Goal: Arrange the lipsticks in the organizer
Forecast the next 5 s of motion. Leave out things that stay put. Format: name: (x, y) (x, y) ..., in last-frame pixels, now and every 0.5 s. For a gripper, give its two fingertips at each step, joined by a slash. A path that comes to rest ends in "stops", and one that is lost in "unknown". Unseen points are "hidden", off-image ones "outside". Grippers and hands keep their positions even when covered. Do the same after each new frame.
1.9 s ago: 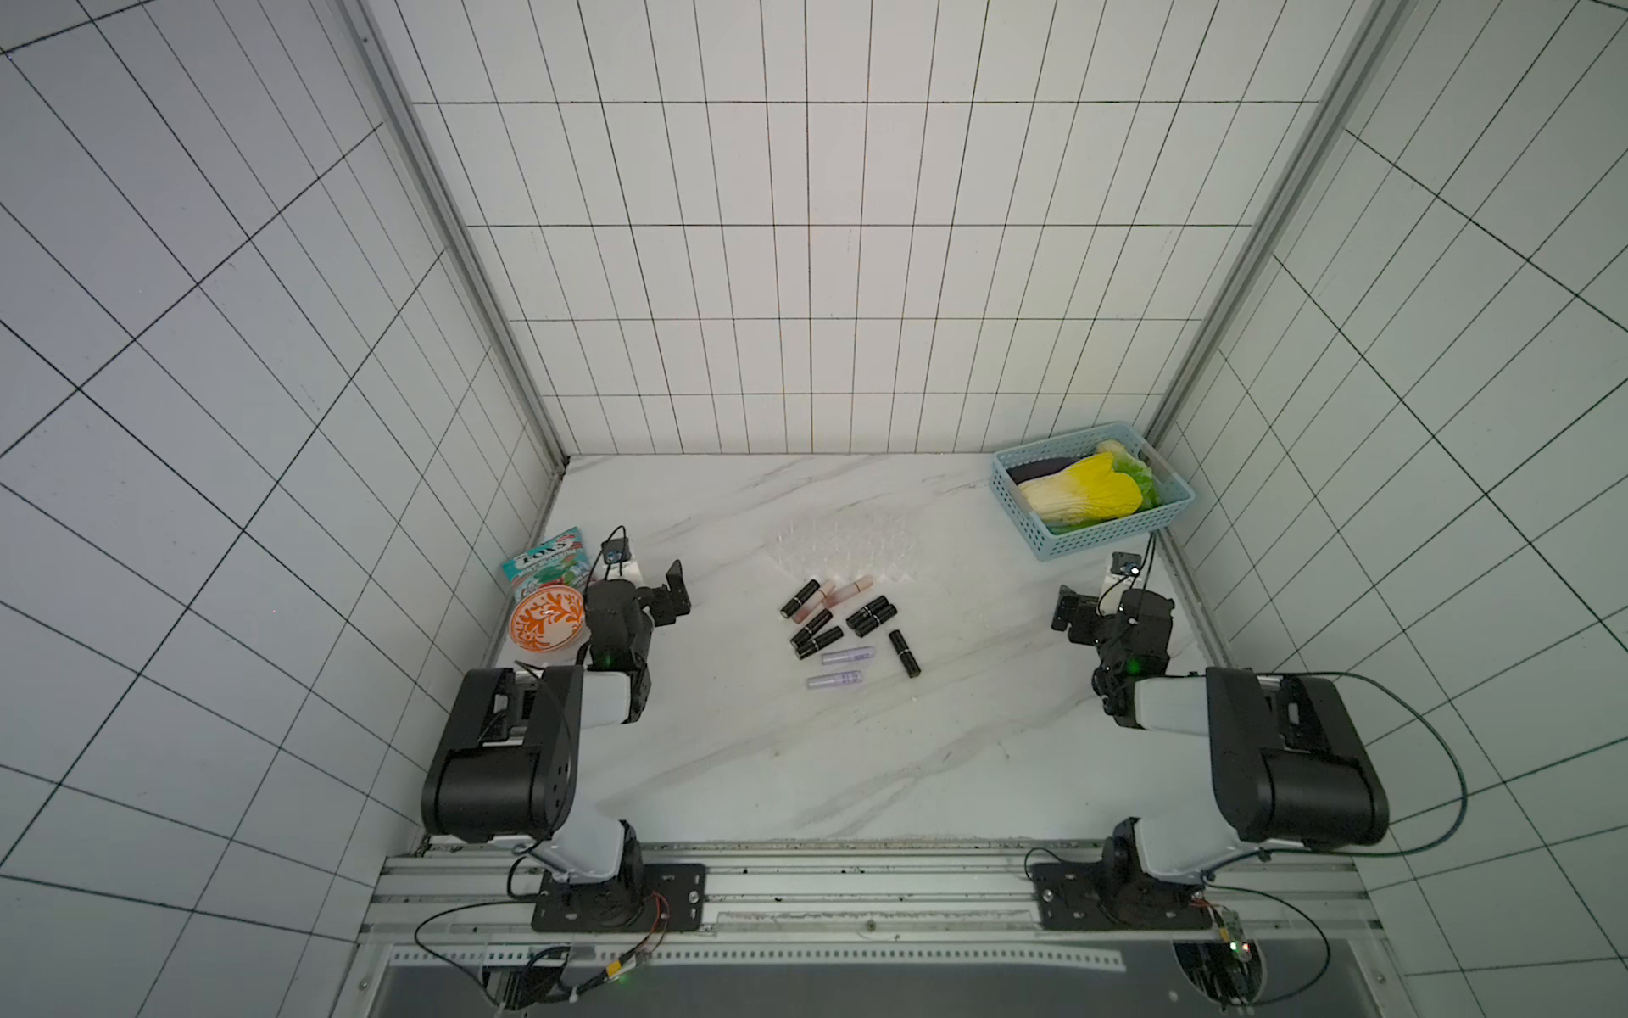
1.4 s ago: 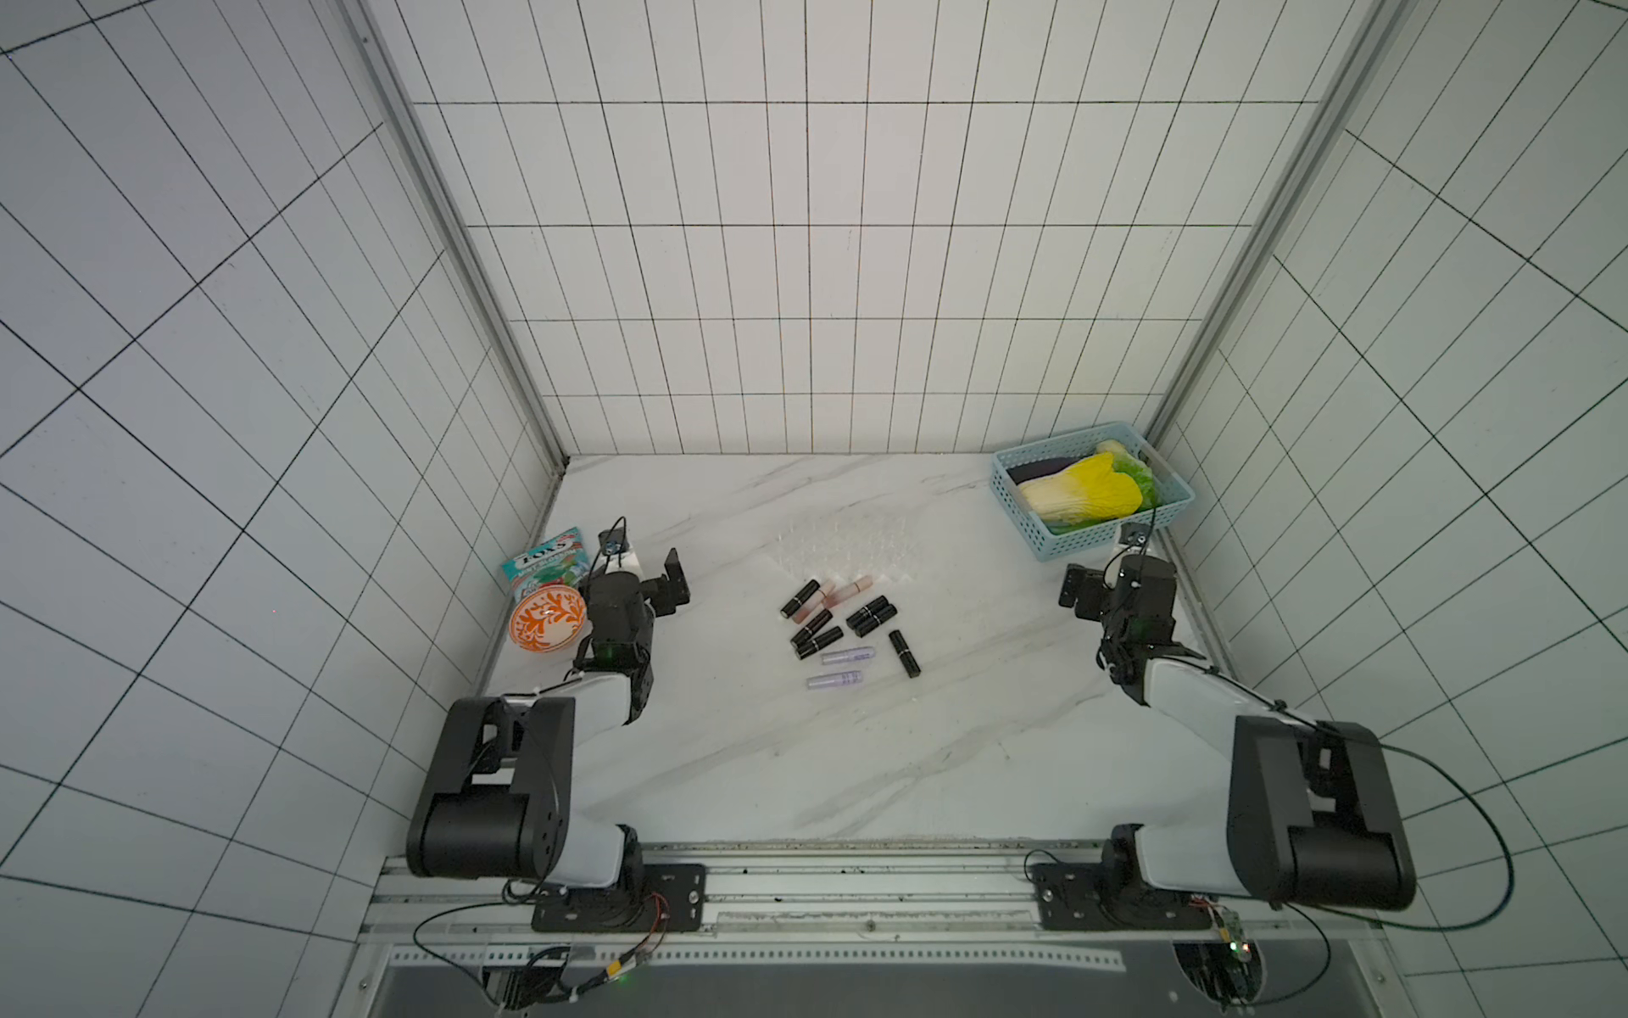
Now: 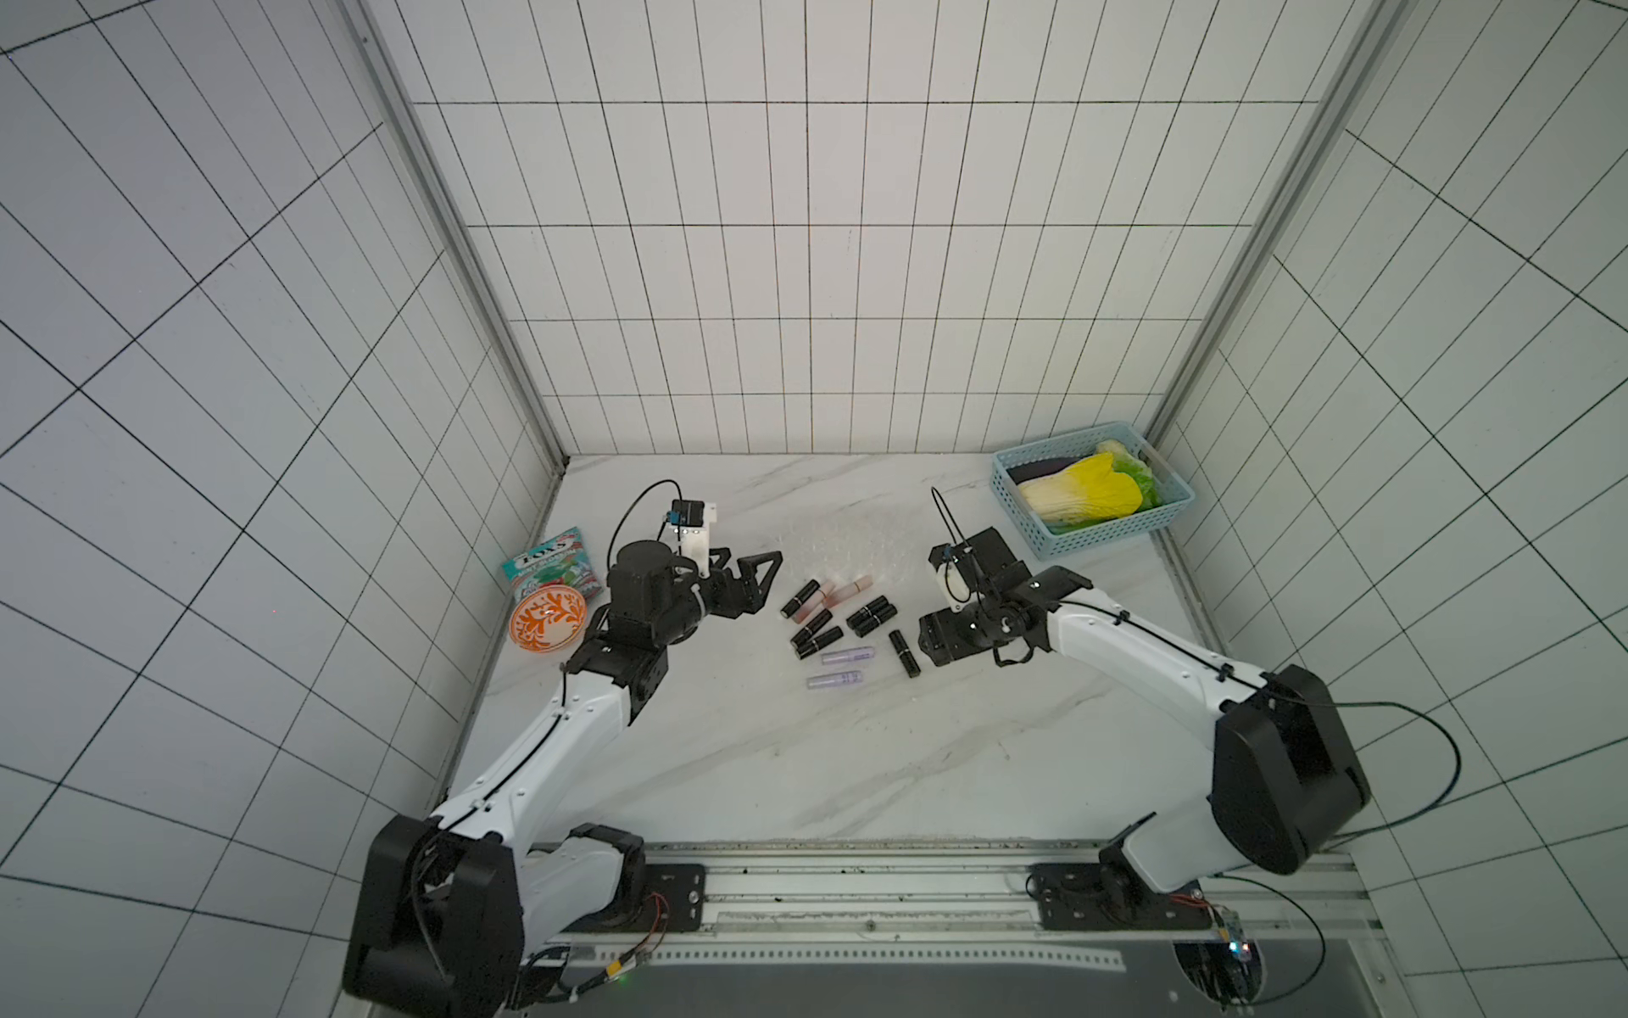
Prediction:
black lipstick: (903, 652) (903, 652) (905, 647) (909, 628) (902, 625) (897, 634) (892, 641) (890, 640) (888, 639) (888, 639) (873, 589)
robot's left gripper: (729, 552)/(775, 558) (740, 555)/(786, 563) (740, 555)/(783, 562) (764, 529)/(801, 535) (859, 592)/(871, 597) (876, 623)/(886, 627) (883, 628)/(889, 632) (883, 627)/(891, 632) (885, 624)/(892, 628) (887, 624)/(890, 626) (874, 593)/(879, 595)
robot's right gripper: (920, 646)/(962, 631) (900, 678)/(932, 664) (901, 664)/(918, 657) (911, 631)/(922, 627) (899, 649)/(907, 644) (895, 658)/(900, 653) (891, 657)/(896, 652) (889, 657)/(894, 652) (886, 659)/(891, 654) (886, 659)/(891, 654) (903, 634)/(934, 613)

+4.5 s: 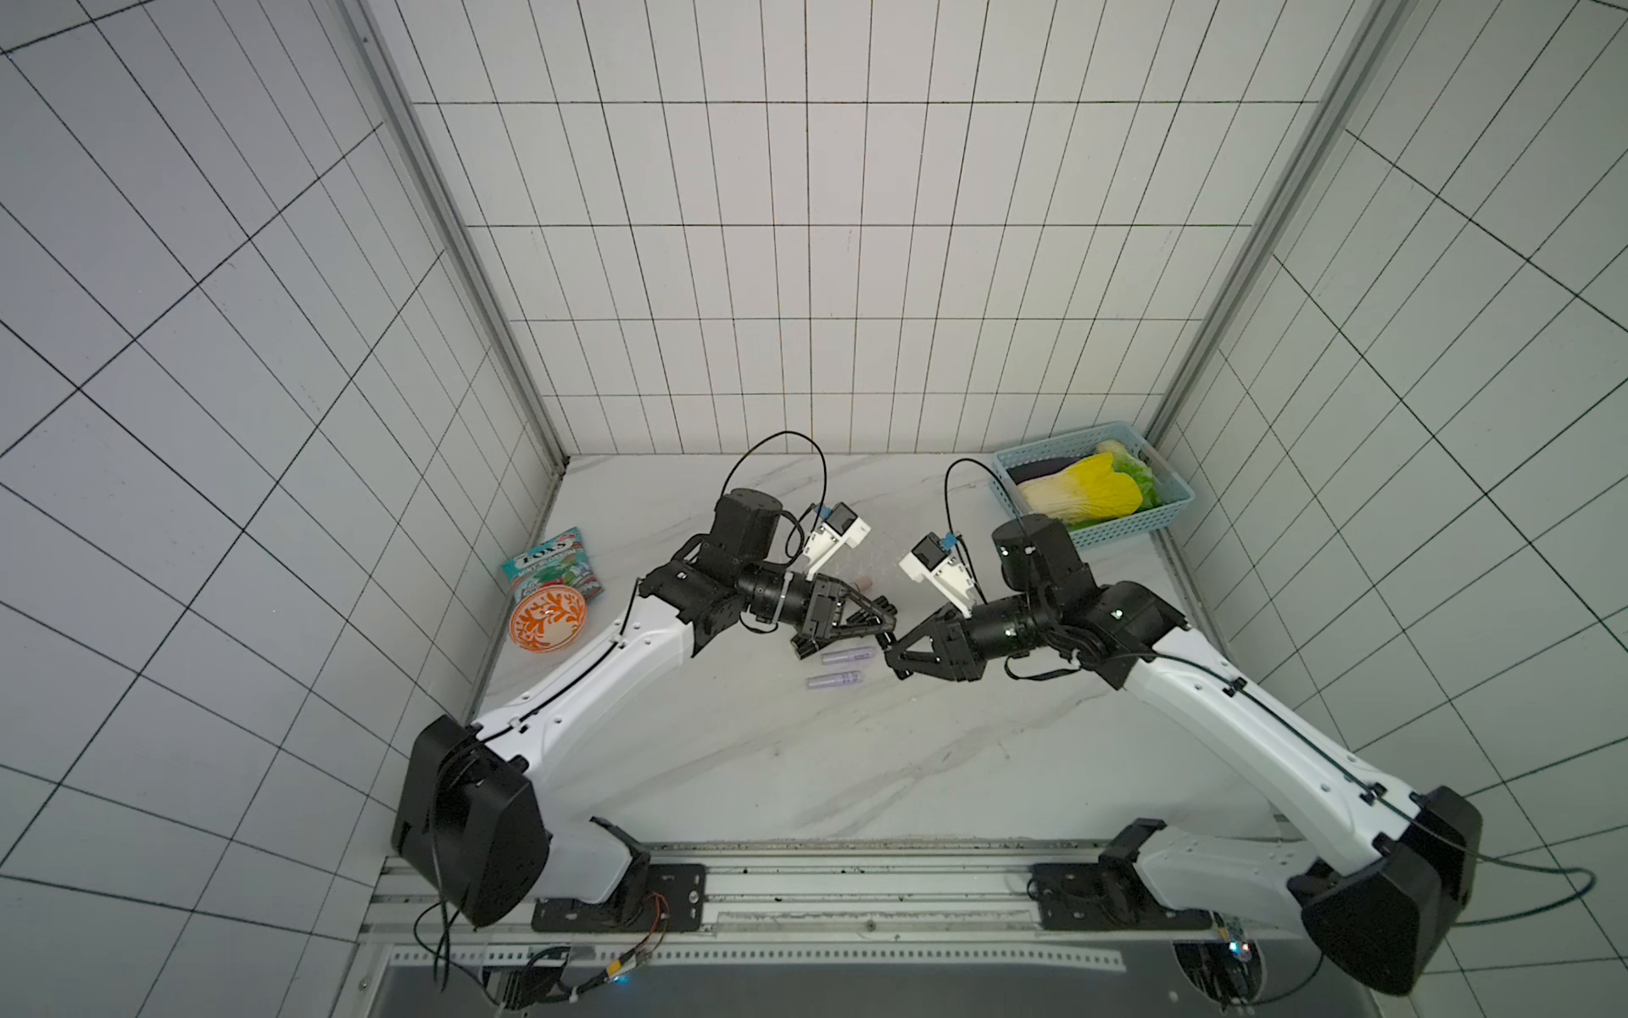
black lipstick: (888, 639) (872, 588) (826, 541) (808, 518) (804, 518) (804, 521) (805, 524) (818, 536) (847, 532) (825, 535) hidden
robot's left gripper: (887, 624)/(890, 626) (854, 569)/(860, 570) (799, 532)/(805, 532) (775, 510)/(779, 512) (775, 514)/(778, 516) (774, 517)/(777, 518) (774, 517)/(777, 519) (746, 531)/(783, 538) (661, 549)/(719, 539) stops
robot's right gripper: (887, 658)/(892, 652) (922, 605)/(966, 580) (928, 544)/(972, 540) (852, 495)/(861, 504) (819, 503)/(818, 508) (805, 521)/(807, 524) (803, 510)/(805, 511) (830, 522)/(836, 522) (844, 525)/(855, 523) (820, 532)/(831, 528) (804, 525)/(815, 521)

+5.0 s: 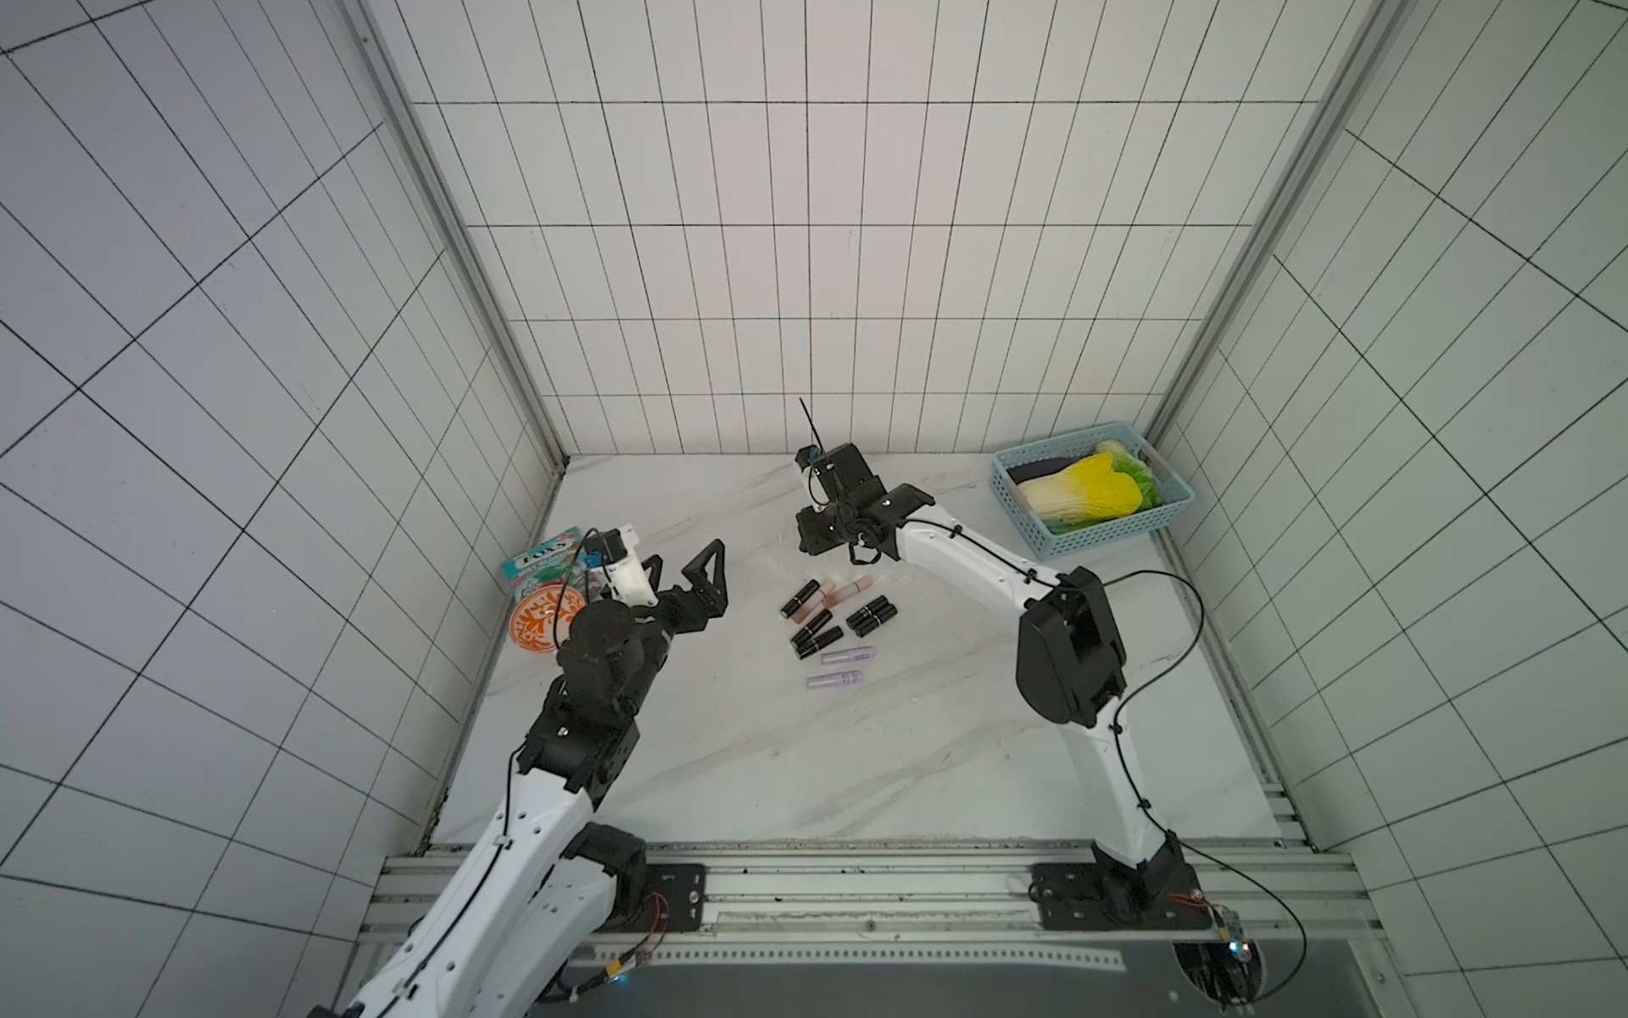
black lipstick: (875, 618) (875, 618) (875, 618) (875, 618) (875, 618) (875, 618) hidden (875, 624) (877, 628) (887, 638) (895, 648)
robot's left gripper: (659, 558)/(715, 546) (660, 558)/(717, 547) (663, 558)/(718, 547) (664, 558)/(720, 547) (690, 565)/(743, 558) (710, 561)/(761, 557) stops
robot's right gripper: (804, 525)/(815, 521) (791, 512)/(801, 508) (794, 527)/(804, 523) (789, 543)/(823, 527) (841, 551)/(882, 530) (878, 632)/(905, 609) (856, 638)/(883, 611) (859, 627)/(888, 603) (857, 632)/(884, 610) (885, 632)/(924, 606) (901, 651)/(939, 622)

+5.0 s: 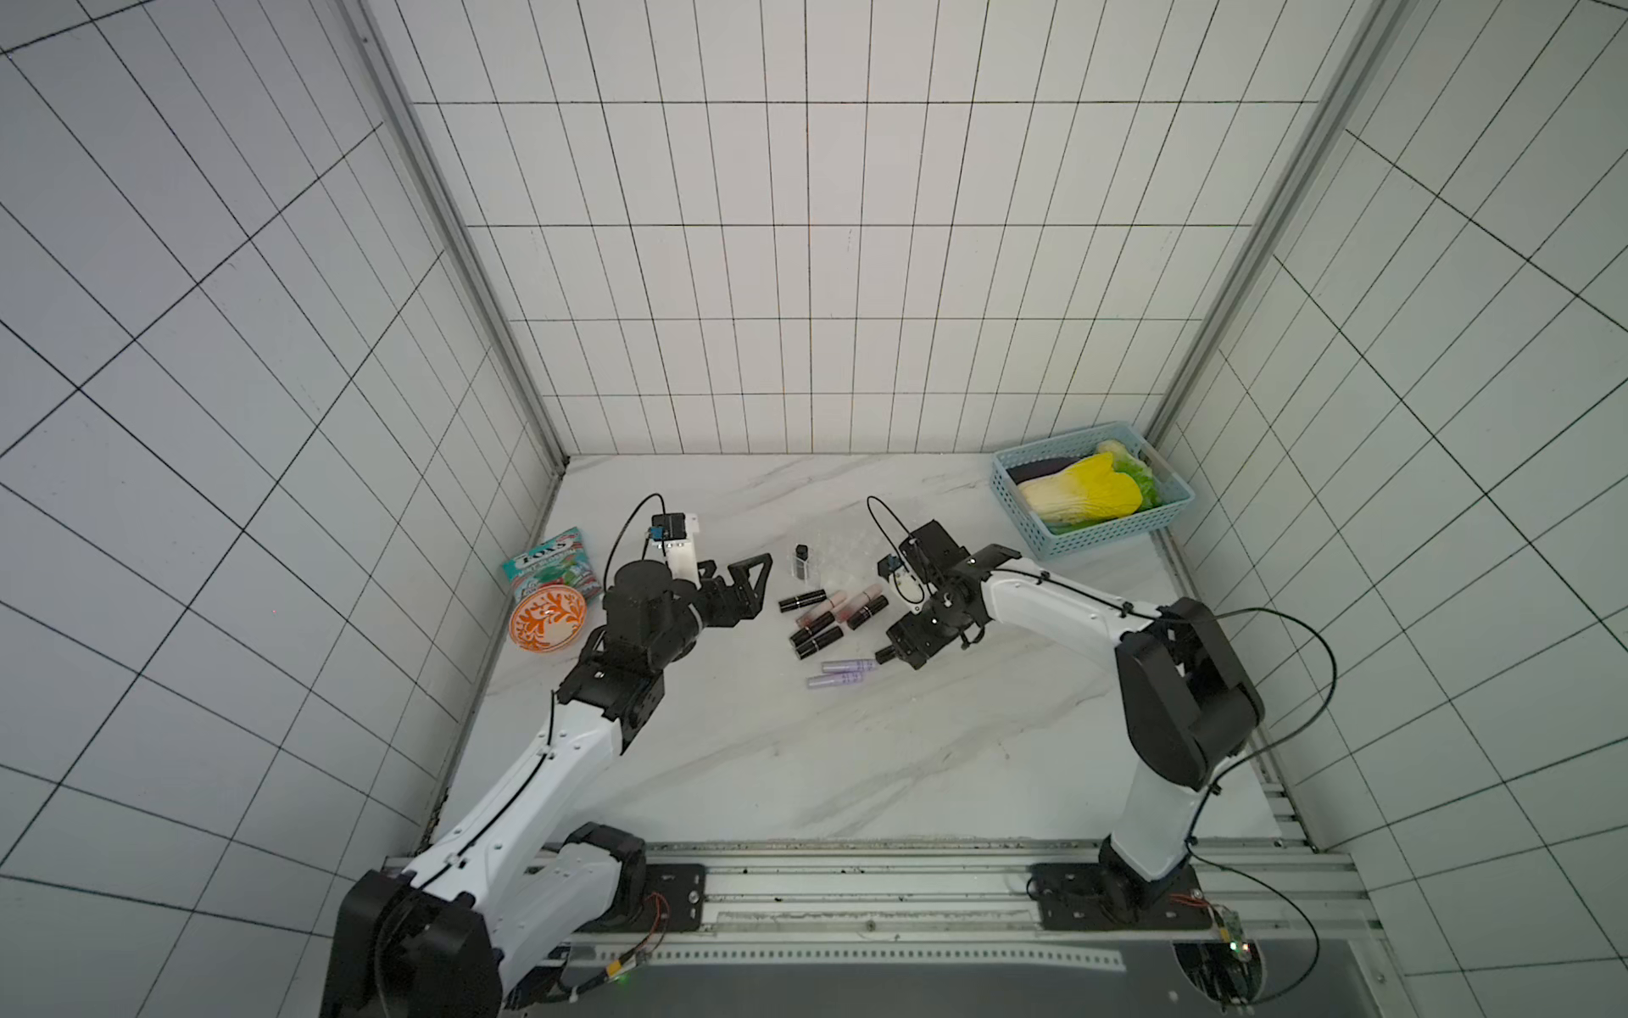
black lipstick: (895, 649) (900, 657) hidden (890, 636) (924, 610) (902, 612) (885, 626) (880, 624) (845, 563) (835, 535) hidden
robot's left gripper: (715, 564)/(765, 561) (714, 563)/(765, 560) (714, 563)/(765, 560) (714, 562)/(765, 559) (746, 556)/(789, 560) (845, 580)/(860, 597) (872, 600)/(881, 613) (880, 604)/(883, 608) (837, 534)/(846, 537) (827, 511)/(836, 515) (827, 516)/(836, 519)
robot's right gripper: (900, 654)/(937, 624) (892, 665)/(922, 633) (891, 683)/(917, 651) (898, 656)/(915, 642) (930, 639)/(942, 631) (901, 634)/(910, 627) (877, 646)/(884, 639) (871, 649)/(895, 625) (924, 616)/(974, 590) stops

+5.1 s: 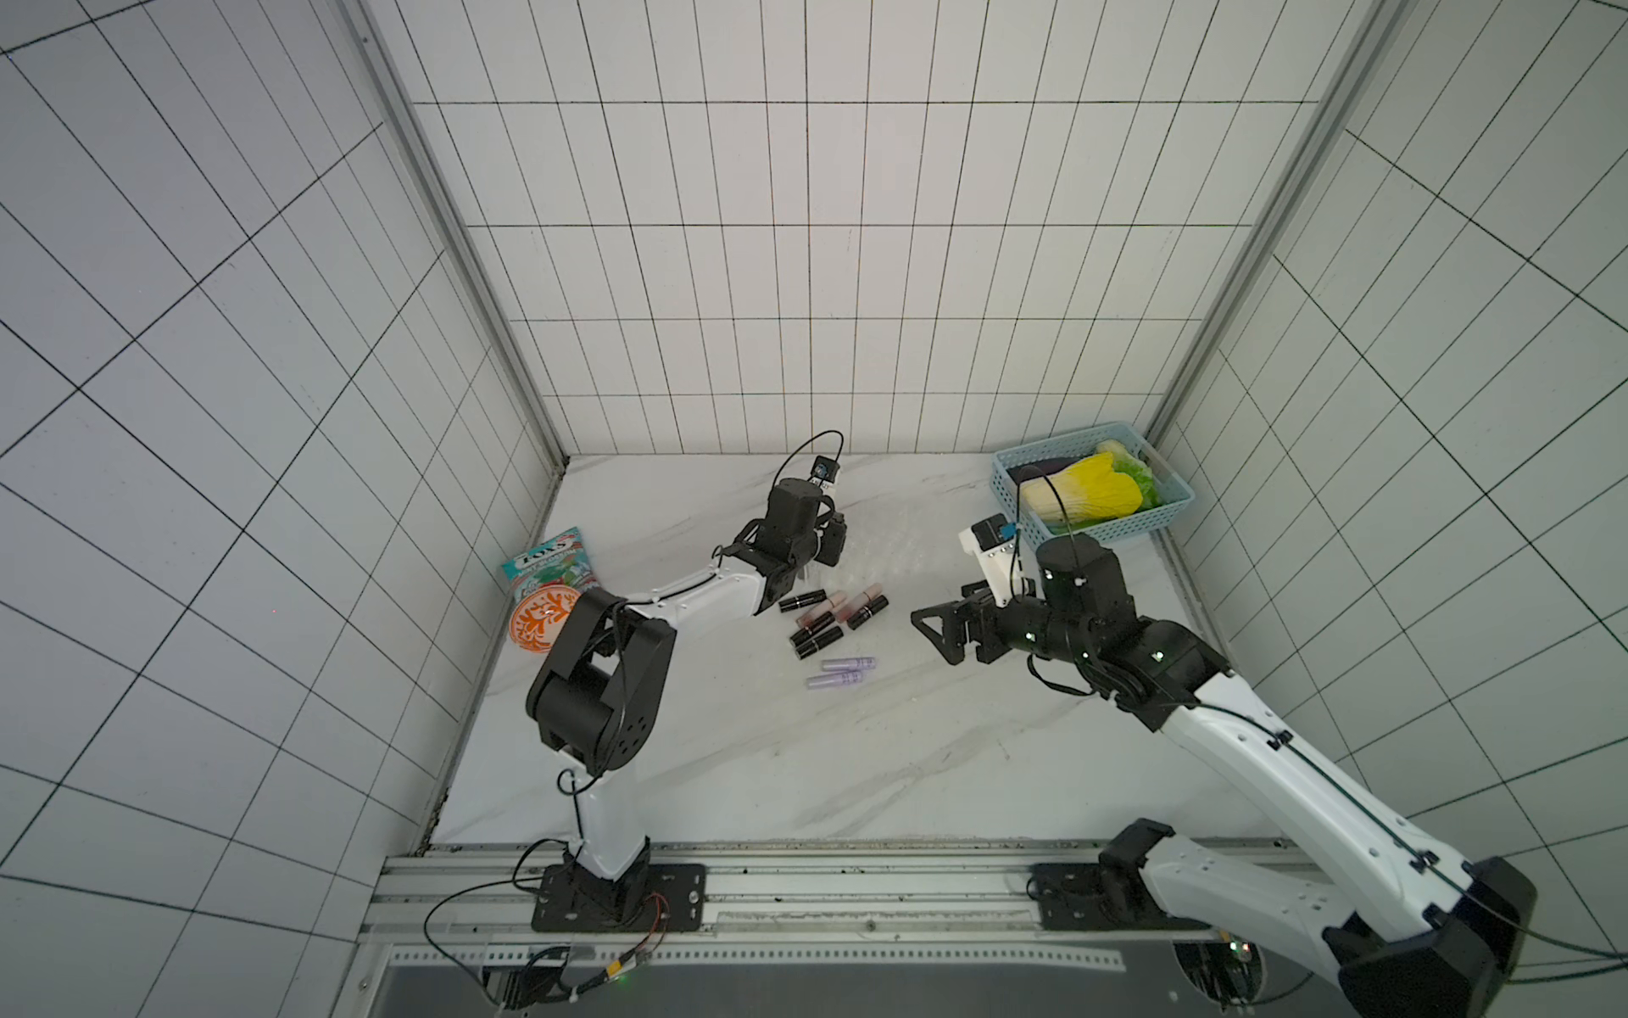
black lipstick: (865, 611) (865, 611) (865, 611) (865, 611) (865, 612) (871, 620) (894, 640) (918, 664) (926, 674) hidden hidden
robot's left gripper: (827, 515)/(836, 518) (822, 521)/(831, 524) (790, 515)/(833, 524) (708, 571)/(752, 561) (700, 559)/(744, 550) (706, 560)/(749, 552) stops
robot's right gripper: (913, 616)/(962, 592) (912, 620)/(961, 596) (903, 628)/(950, 604) (863, 623)/(904, 595) (839, 627)/(873, 601) (838, 625)/(871, 601) (862, 634)/(898, 609) (920, 667)/(966, 642) (933, 692)/(974, 662) (909, 685)/(952, 644) (886, 677)/(925, 639)

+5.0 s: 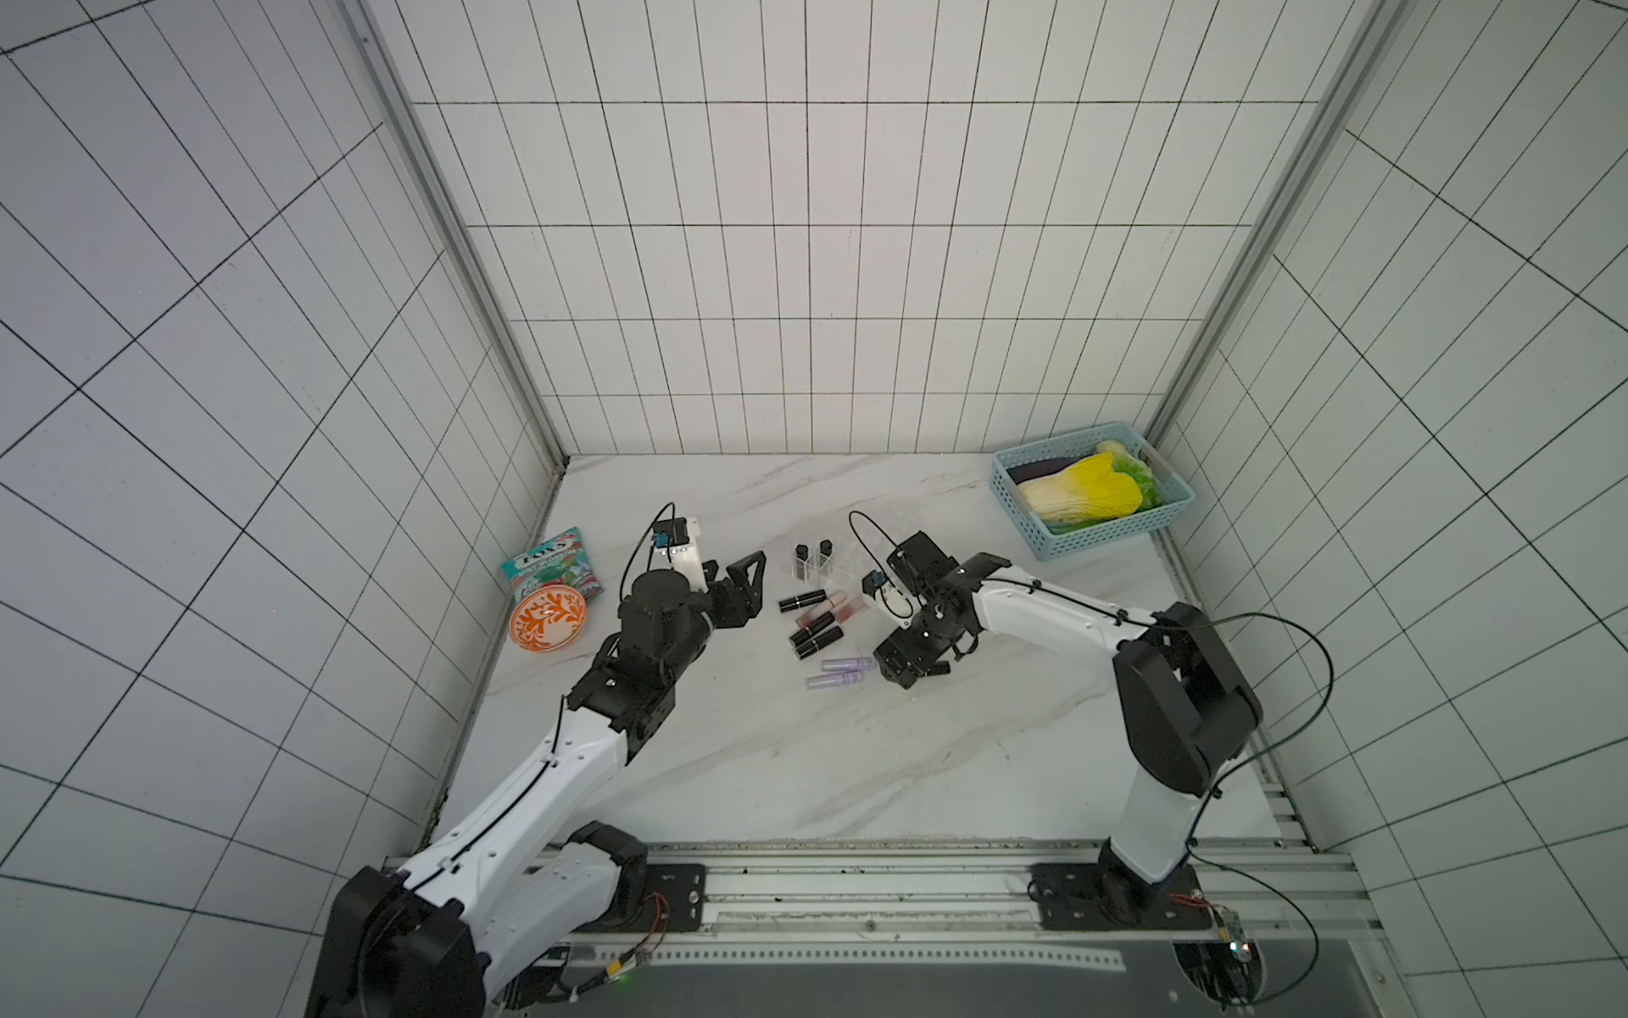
black lipstick: hidden hidden hidden (921, 639) (913, 626) (903, 626) (898, 626) (875, 556) (852, 522) hidden hidden
robot's left gripper: (716, 564)/(758, 558) (716, 564)/(758, 558) (716, 564)/(758, 558) (738, 556)/(779, 556) (831, 556)/(852, 574) (888, 603)/(896, 616) (893, 610)/(895, 614) (869, 541)/(876, 545) (844, 509)/(852, 511) (846, 505)/(854, 507) (843, 519)/(851, 521)
robot's right gripper: (885, 676)/(924, 638) (895, 685)/(932, 650) (909, 679)/(935, 657) (921, 659)/(932, 651) (905, 635)/(913, 628) (890, 632)/(895, 626) (887, 637)/(892, 628) (921, 615)/(964, 585) stops

